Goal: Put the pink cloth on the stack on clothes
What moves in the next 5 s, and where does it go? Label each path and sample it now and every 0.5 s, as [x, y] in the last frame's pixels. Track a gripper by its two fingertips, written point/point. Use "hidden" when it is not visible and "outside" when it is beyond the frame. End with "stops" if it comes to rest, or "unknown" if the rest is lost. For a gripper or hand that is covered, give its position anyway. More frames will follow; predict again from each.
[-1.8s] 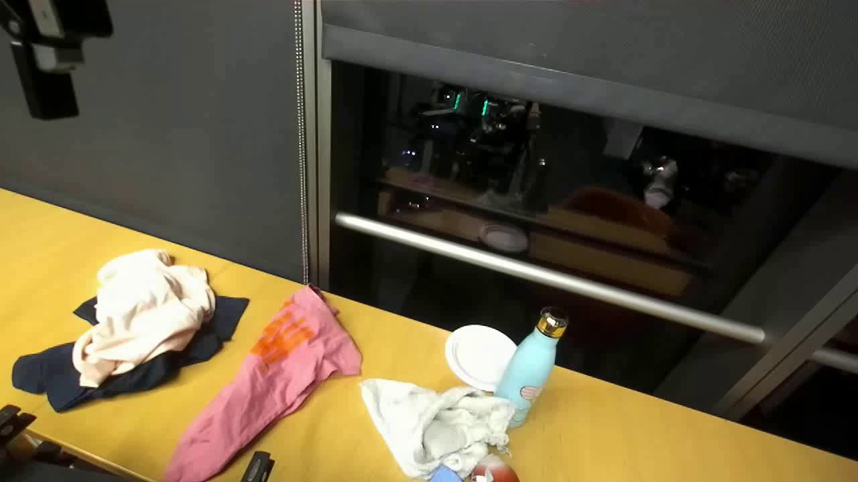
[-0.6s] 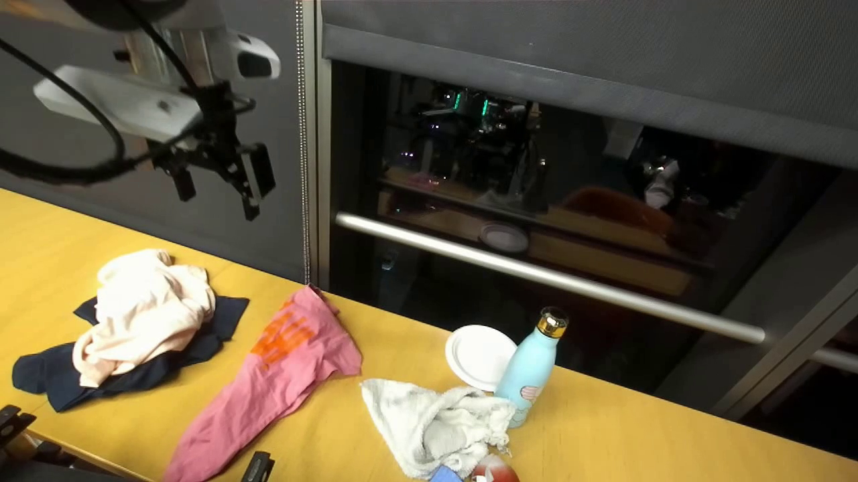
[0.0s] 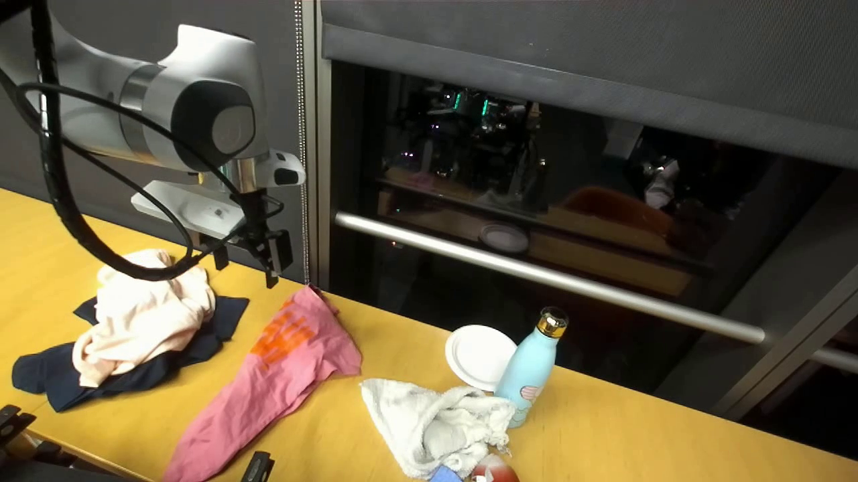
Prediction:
pink cloth with orange print: [269, 380] [269, 380] [269, 380] [269, 380] [269, 380] [269, 379] [266, 366] [270, 338] [244, 302] [209, 265] [125, 257]
gripper: [271, 284]/[225, 269] [260, 317]/[217, 302] [265, 357]/[222, 344] [266, 391]/[224, 377] [260, 392]/[227, 381] [247, 382]/[238, 379] [242, 358]/[241, 358] [252, 310]/[251, 309] [254, 258]/[253, 257] [208, 208]/[207, 208] [123, 181]/[121, 180]

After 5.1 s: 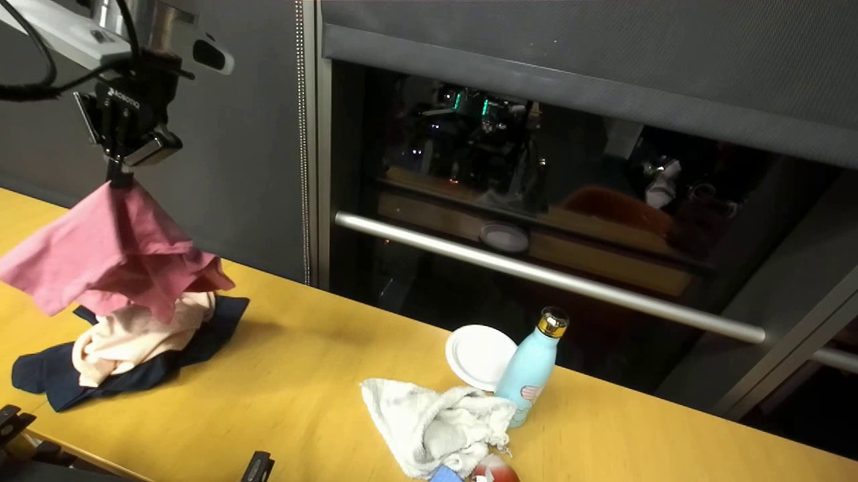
pink cloth with orange print: [113, 257] [168, 317] [207, 373] [258, 383] [271, 391] stops
gripper: [122, 186]/[121, 185] [173, 258]/[172, 257] [212, 327]/[211, 326] [269, 329]/[268, 328] [278, 355]/[278, 355] [282, 359]/[282, 359] [275, 370]/[275, 370] [271, 382]/[269, 375] [281, 378]/[275, 359] [283, 354]/[275, 333] [281, 353]/[274, 330]

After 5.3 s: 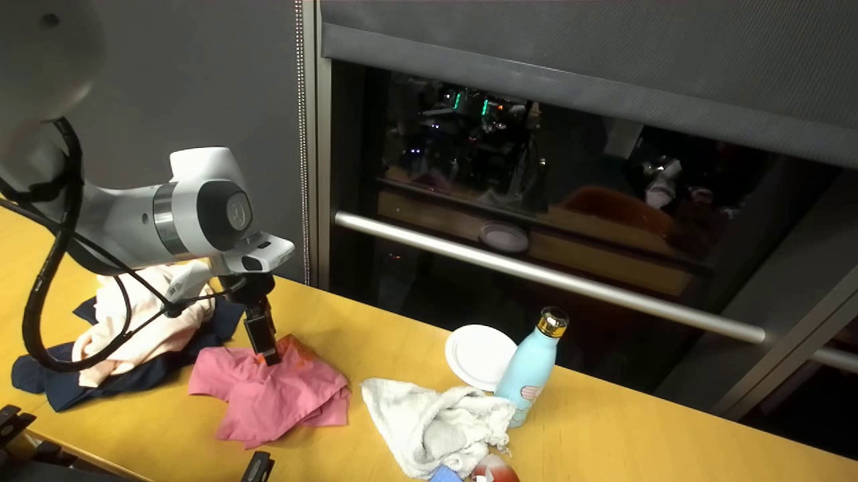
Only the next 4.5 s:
pink cloth with orange print: [272, 391] [272, 398] [271, 404] [271, 383] [271, 343] [243, 250] [152, 233] [112, 269] [101, 291] [88, 291]
gripper: [275, 360]/[271, 334] [263, 385]/[261, 356] [260, 416]/[260, 387] [265, 410]/[265, 398] [267, 343]/[267, 343] [243, 247]/[243, 247] [157, 231]/[157, 231] [114, 274]/[114, 274] [108, 293]/[96, 287] [108, 279]/[72, 262]

